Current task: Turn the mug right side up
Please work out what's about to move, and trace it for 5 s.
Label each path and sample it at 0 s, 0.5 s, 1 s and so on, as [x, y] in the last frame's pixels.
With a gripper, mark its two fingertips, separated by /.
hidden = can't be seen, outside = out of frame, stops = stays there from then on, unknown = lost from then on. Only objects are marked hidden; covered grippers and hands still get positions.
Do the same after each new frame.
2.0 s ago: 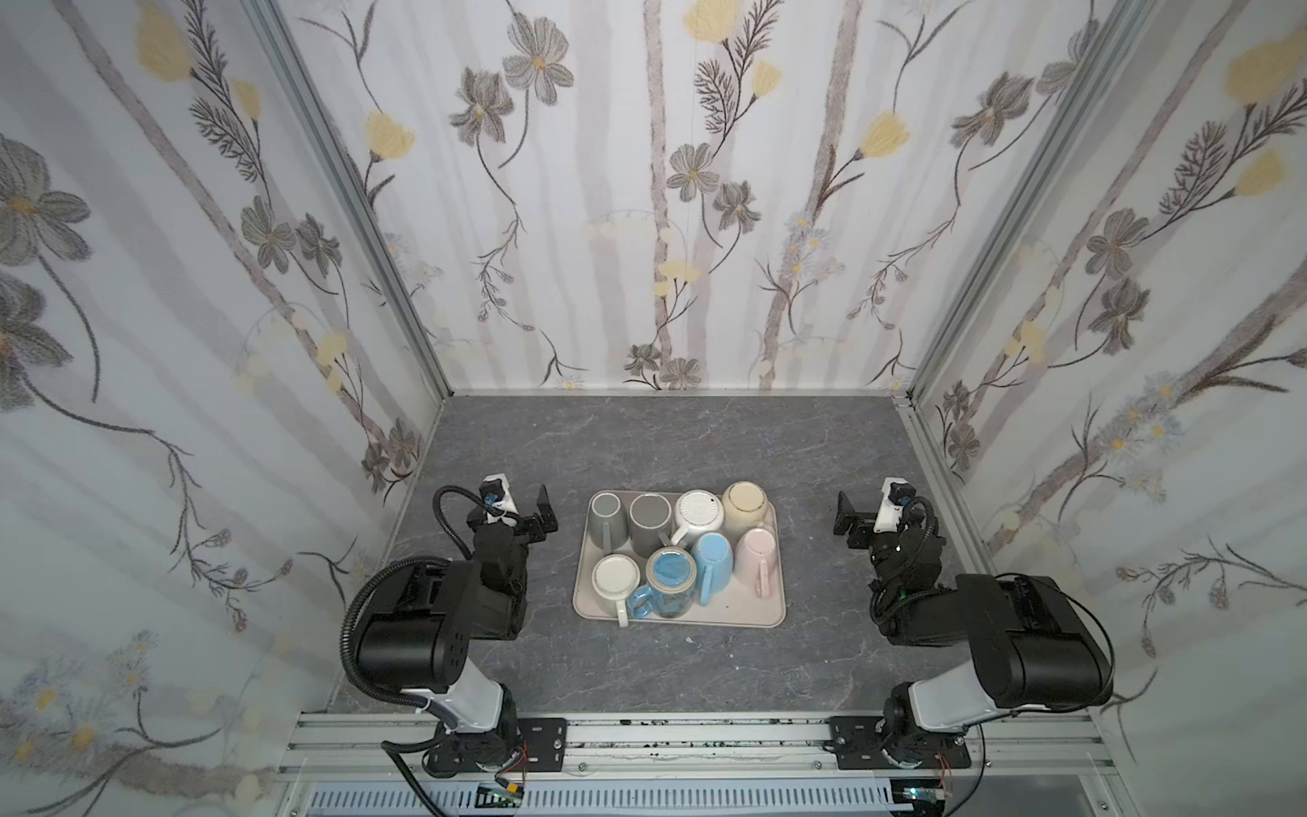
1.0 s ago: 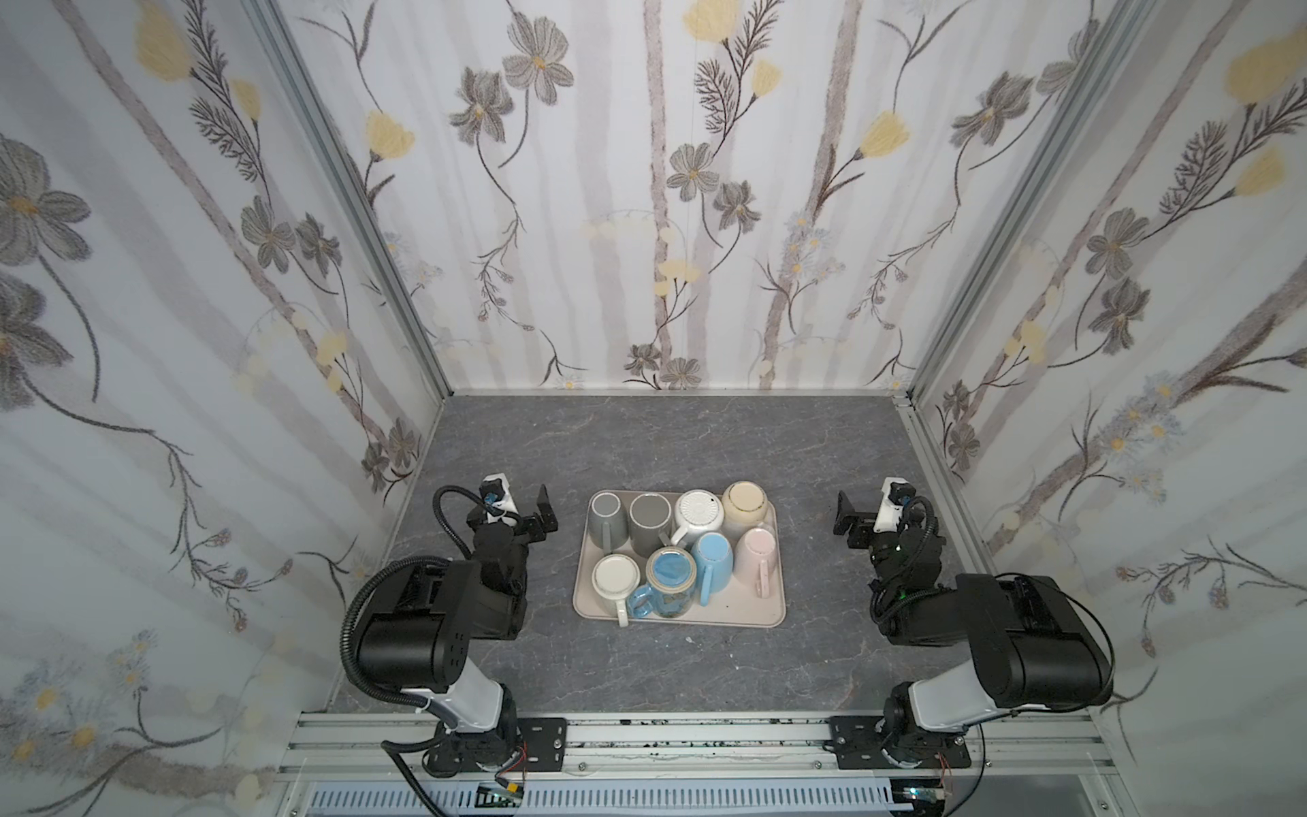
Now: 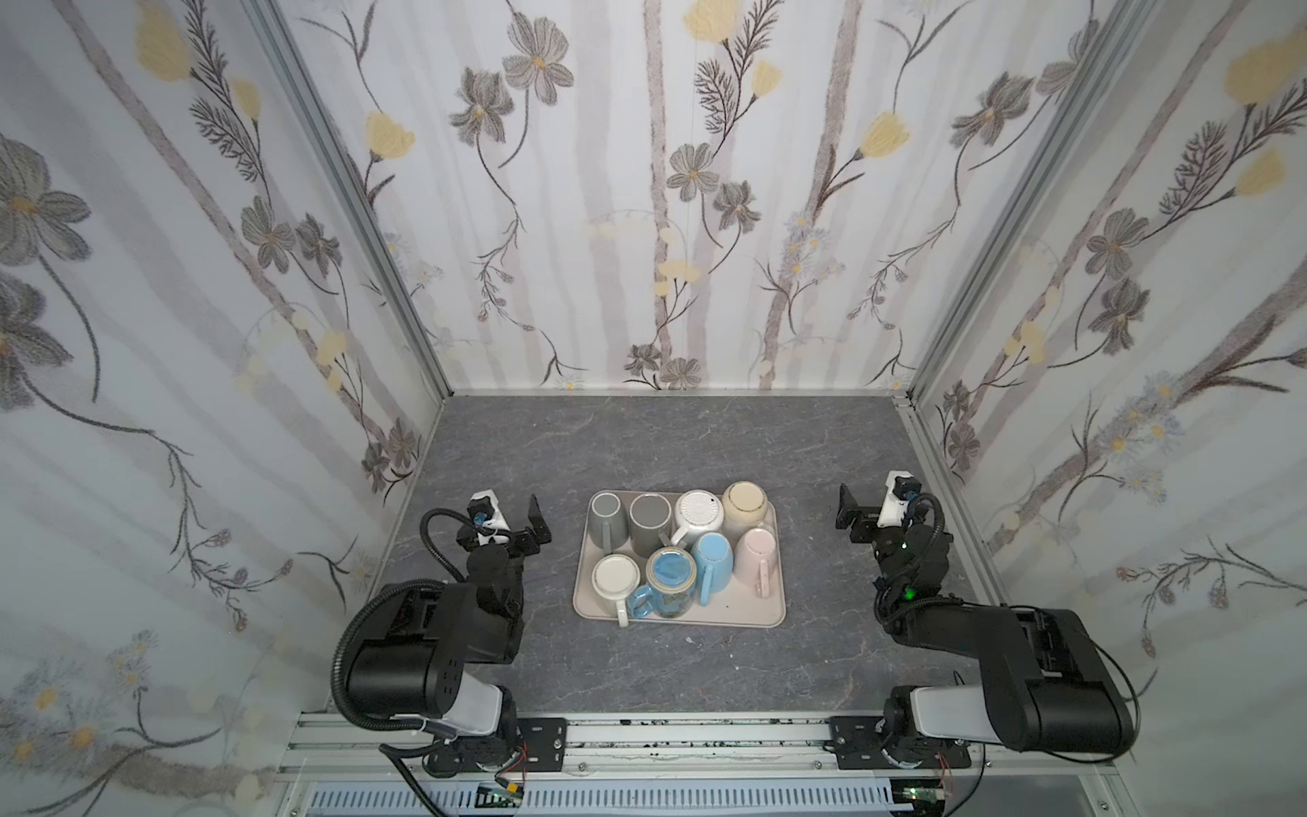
beige tray: [678, 558] [678, 558] [678, 558] [678, 558] [695, 557] [751, 548] [816, 528] [844, 513] stops
white mug with red interior: [615, 582] [615, 582] [615, 582] [615, 582] [633, 581] [697, 577] [771, 552] [803, 537] stops
light gray mug: [607, 521] [607, 521] [607, 521] [607, 521] [619, 522] [671, 519] [740, 499] [770, 484] stops
dark gray mug: [649, 523] [649, 523] [649, 523] [648, 523] [661, 523] [713, 517] [783, 498] [813, 484] stops
wide white mug: [696, 517] [696, 517] [696, 517] [692, 517] [705, 516] [755, 507] [822, 488] [852, 476] stops
cream mug: [745, 509] [745, 509] [745, 509] [739, 508] [751, 504] [797, 492] [860, 472] [889, 462] stops
blue glazed mug: [668, 582] [668, 582] [668, 582] [668, 582] [685, 581] [749, 572] [822, 548] [852, 533] [852, 533] hidden hidden
light blue mug: [713, 564] [713, 564] [713, 564] [713, 564] [727, 562] [783, 549] [852, 524] [881, 511] stops
pink mug: [756, 558] [756, 558] [756, 558] [756, 558] [770, 554] [826, 538] [894, 515] [920, 504] stops
robot's left gripper: [479, 511]/[530, 499] [471, 501]/[515, 475] [543, 547]/[571, 528] [573, 568]/[583, 559] [594, 572]/[599, 566] [651, 570]/[654, 567] [726, 542]/[727, 541] [755, 528]/[760, 524] [745, 527]/[756, 520] [734, 536]/[747, 529] [728, 536]/[741, 528]
robot's right gripper: [843, 485]/[894, 487] [822, 480]/[853, 488] [777, 544]/[797, 551] [767, 537]/[779, 541] [791, 522]/[801, 526] [841, 474]/[857, 480] [855, 480]/[871, 486] [843, 524]/[861, 531] [817, 546]/[833, 550] [803, 554]/[828, 558] [797, 553]/[812, 555]

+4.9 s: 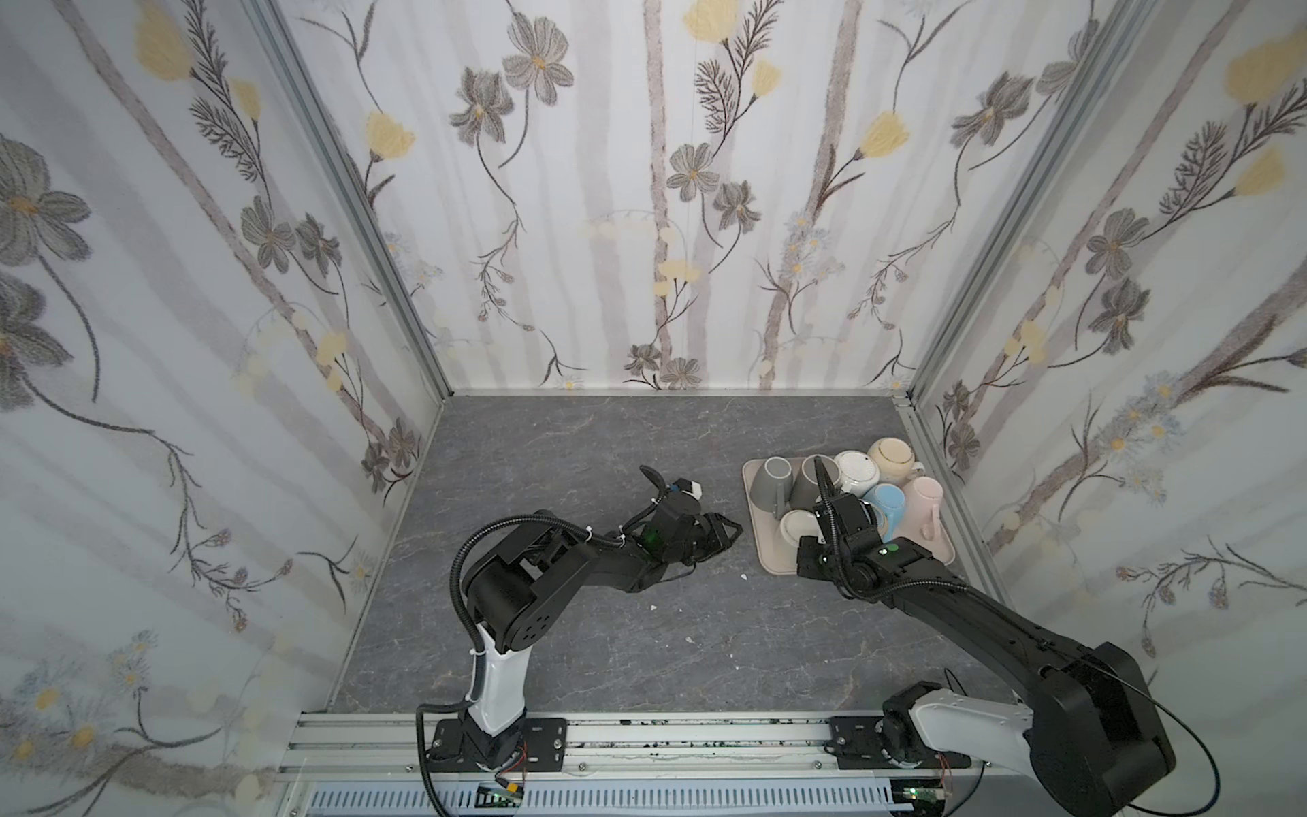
white mug with red interior: [798, 533] [798, 527] [798, 518] [789, 486] [739, 453] [698, 447] [695, 441] [700, 420] [653, 410] [629, 444] [615, 466]
robot's left gripper: [728, 537]/[741, 529] [725, 533]/[738, 526] [718, 526]/[732, 519] [700, 520]/[713, 514] [676, 481]/[696, 488] [685, 479]/[694, 485] [699, 478]/[700, 478] [698, 455]/[701, 457] [637, 433]/[640, 436] [612, 457]/[613, 460] [596, 472]/[597, 475]
robot's right gripper: [800, 555]/[816, 557] [795, 553]/[807, 555] [806, 547]/[810, 547] [802, 520]/[807, 520] [751, 476]/[753, 476] [710, 480]/[710, 479] [704, 479]/[704, 477] [739, 460]/[748, 455] [776, 484]/[797, 487] [789, 509]/[814, 511] [784, 505]/[810, 508]

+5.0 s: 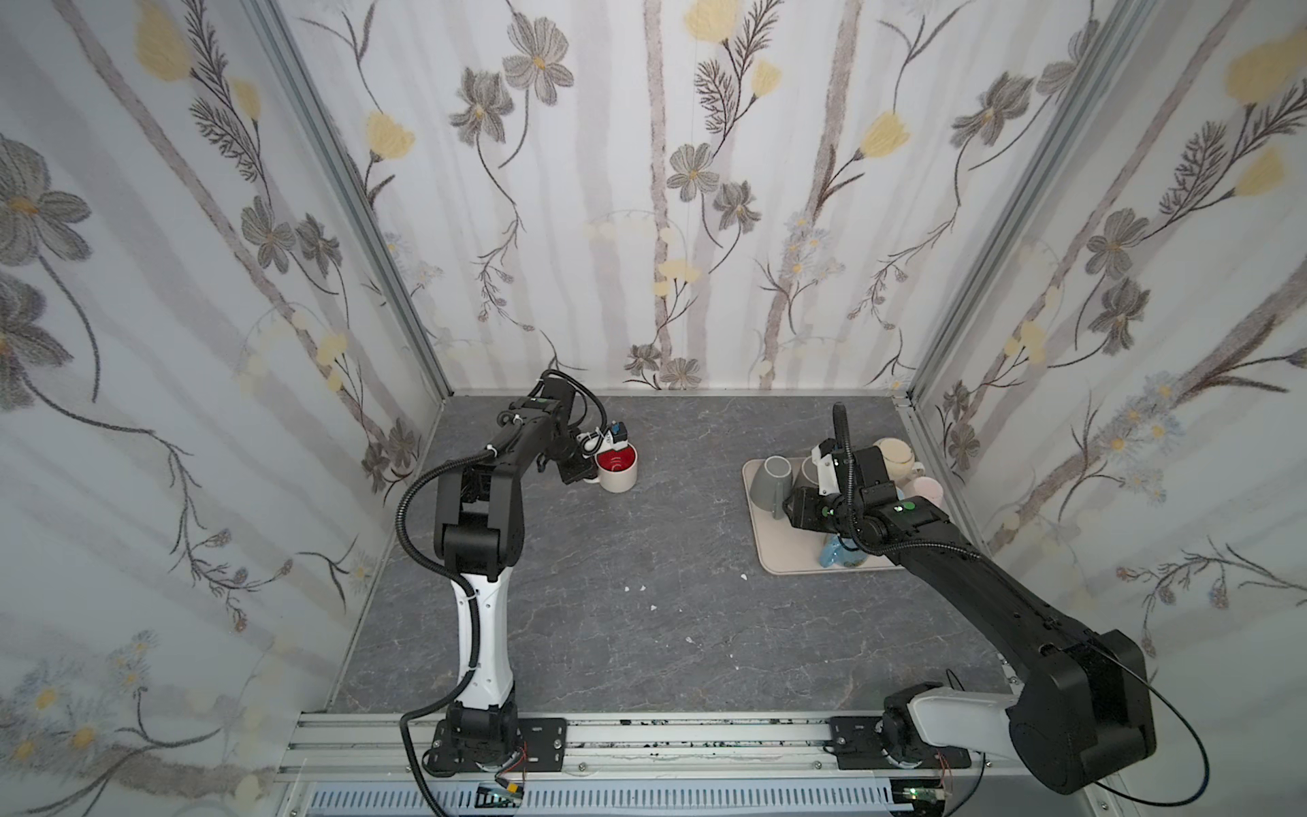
light gray mug: [770, 482] [770, 482] [770, 482] [770, 482] [770, 484] [768, 482] [768, 486] [766, 481] [764, 463] [742, 436] [736, 440]
robot's left gripper: [596, 472]/[597, 475] [585, 463]/[593, 483] [575, 434]/[599, 474] [561, 429]/[606, 449] [617, 491]/[653, 503] [646, 514]/[675, 520] [653, 524]/[682, 528] [673, 519]/[695, 524] [686, 508]/[707, 513] [700, 481]/[706, 485] [707, 466]/[708, 472]
robot's right gripper: [784, 505]/[810, 508] [781, 511]/[806, 514] [771, 510]/[797, 511] [762, 497]/[786, 497] [773, 495]/[794, 494] [774, 500]/[779, 499] [770, 508]/[774, 507] [767, 504]/[770, 504] [761, 489]/[764, 488] [739, 467]/[741, 465] [719, 467]/[719, 466]

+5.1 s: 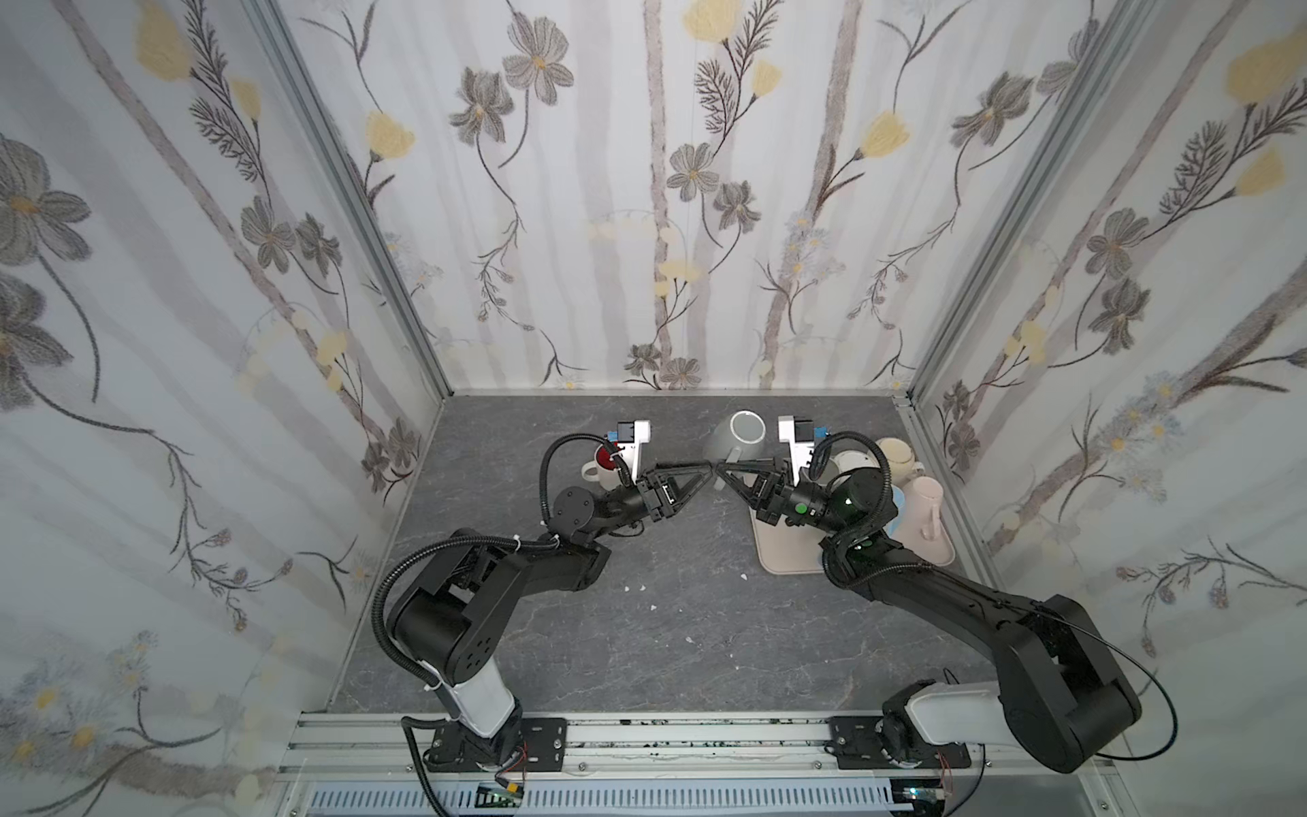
light gray mug: [735, 441] [743, 445] [766, 489] [773, 498] stops
robot's left gripper: [708, 464]/[709, 471] [700, 476]/[704, 476] [698, 490]/[706, 489] [697, 497]/[705, 496] [696, 501]/[704, 499] [701, 500]/[715, 501] [692, 517]/[713, 521] [686, 523]/[709, 529] stops
robot's right gripper: [717, 468]/[718, 467] [722, 466]/[722, 465] [747, 513]/[748, 513] [752, 521]/[755, 521] [766, 526]/[780, 527] [762, 517]/[790, 522] [774, 520]/[784, 522] stops

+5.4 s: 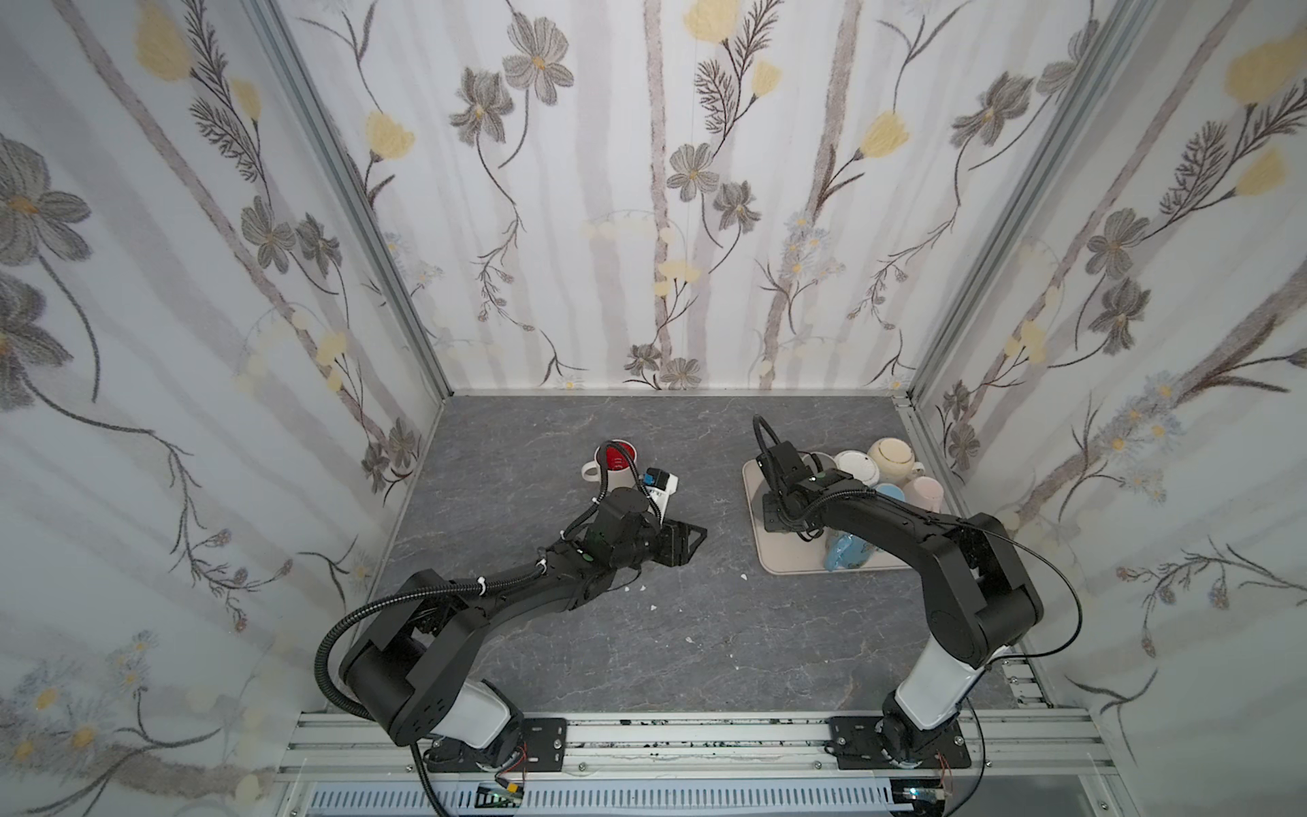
light gray mug: [774, 498] [762, 487] [738, 469] [700, 453] [691, 453] [689, 450] [663, 437] [637, 440] [626, 478] [621, 490] [626, 490]
robot's left gripper: [682, 527]/[706, 534] [680, 536]/[704, 541] [668, 513]/[692, 518] [668, 482]/[691, 496] [677, 472]/[700, 488] [686, 475]/[688, 476] [663, 470]/[666, 471] [625, 464]/[628, 466] [614, 509]/[616, 512] [600, 511]/[602, 514] [582, 491]/[597, 508]
robot's right gripper: [785, 516]/[787, 516] [782, 511]/[785, 511] [751, 477]/[754, 477] [697, 465]/[698, 465] [687, 473]/[688, 474] [689, 470]/[689, 470] [682, 477]/[695, 478] [757, 480]/[776, 484] [795, 495]/[818, 500] [798, 501]/[822, 506] [806, 499]/[830, 504]

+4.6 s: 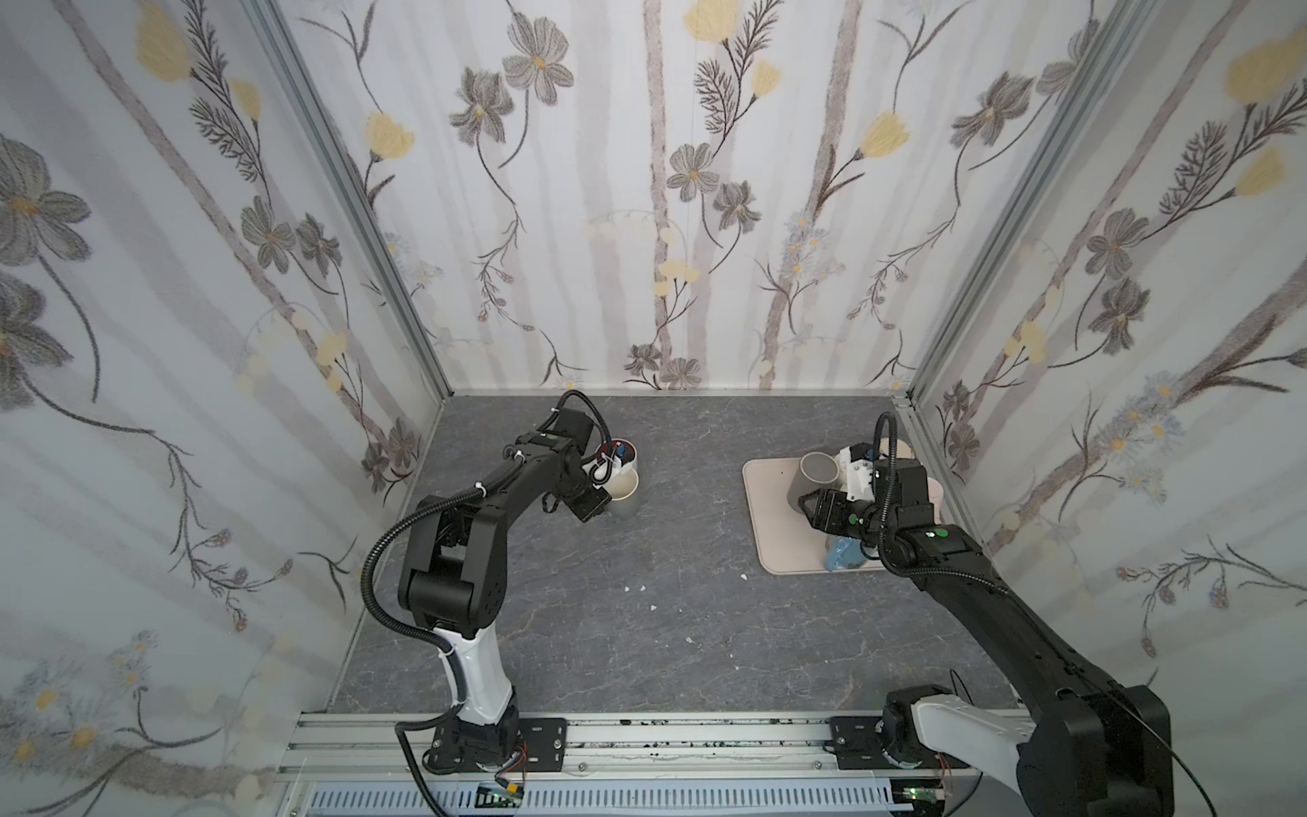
blue glazed mug: [854, 533] [854, 533] [854, 533] [852, 532] [843, 529] [821, 525] [795, 519] stops
robot's left gripper: [600, 510]/[602, 512] [580, 486]/[596, 504] [581, 472]/[601, 491] [657, 500]/[678, 523] [677, 530]/[697, 555] [677, 532]/[696, 558] [682, 529]/[702, 546] [707, 519]/[730, 533] [715, 527]/[739, 541] stops
robot's right gripper: [800, 500]/[824, 505] [807, 499]/[831, 505] [837, 512]/[867, 520] [826, 537]/[858, 547] [829, 552]/[842, 556] [818, 555]/[825, 557] [782, 546]/[791, 548] [789, 533]/[819, 536] [794, 540]/[805, 540] [798, 544]/[807, 544] [800, 532]/[806, 532]

